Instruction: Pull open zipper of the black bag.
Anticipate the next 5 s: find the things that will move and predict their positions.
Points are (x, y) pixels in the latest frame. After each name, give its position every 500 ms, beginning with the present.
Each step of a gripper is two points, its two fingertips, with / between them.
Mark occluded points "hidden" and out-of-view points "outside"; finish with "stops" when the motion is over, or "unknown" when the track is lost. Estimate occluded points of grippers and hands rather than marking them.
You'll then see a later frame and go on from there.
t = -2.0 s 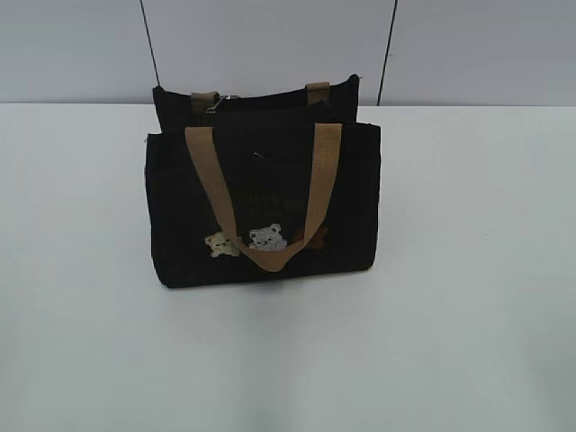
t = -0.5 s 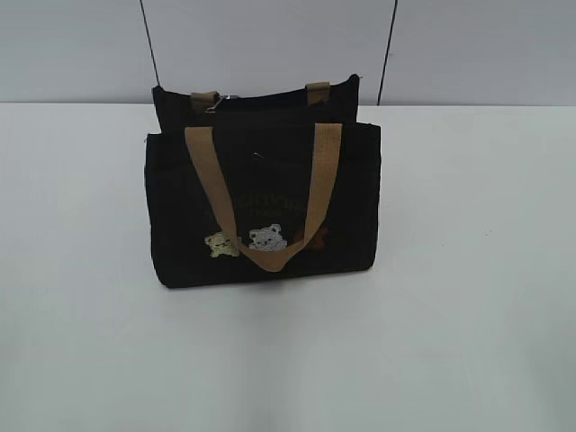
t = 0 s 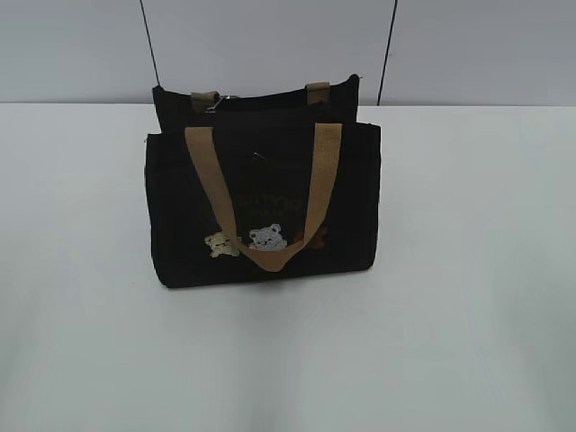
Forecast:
robot's left gripper: outside outside (55, 53)/(72, 82) (133, 74)/(138, 103) (161, 85)/(163, 110) (165, 90)/(166, 110) (170, 100)/(171, 115) (172, 106)/(172, 111) stops
robot's right gripper: outside outside (549, 47)/outside outside (293, 13)/outside (279, 42)/(285, 5) (255, 33)/outside (251, 71)/(253, 38) (236, 97)/(236, 73) (227, 105)/(227, 82) (224, 116)/(224, 94)

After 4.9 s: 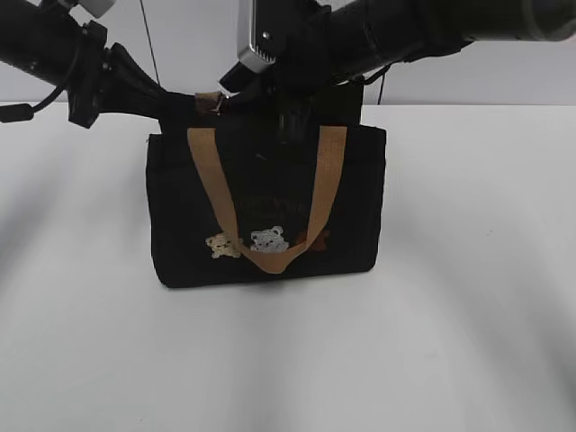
black tote bag with tan handles: (265, 187) (265, 187) (265, 186) (263, 186) (262, 185) (267, 181) (272, 177) stops
robot's left gripper: (173, 104)/(173, 110) (173, 103)/(174, 108) (171, 108)/(171, 113) (170, 111)/(170, 115) (166, 117)/(166, 121) (176, 115)/(176, 118) (163, 123)/(162, 126) (160, 124)/(160, 127) (161, 121)/(161, 125) (146, 78)/(157, 99) outside/(42, 26)
robot's right gripper: (224, 112)/(225, 89) (224, 114)/(224, 96) (221, 101)/(221, 100) (221, 99)/(222, 98) (221, 89)/(221, 88) (246, 82)/(246, 81) (262, 62)/(262, 62) (336, 49)/(336, 49) (340, 49)/(340, 49) (340, 22)/outside outside

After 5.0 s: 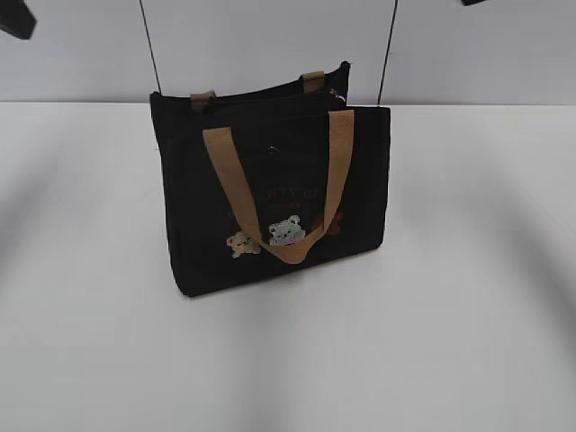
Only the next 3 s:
robot's left gripper: outside/(27, 29) outside outside stops

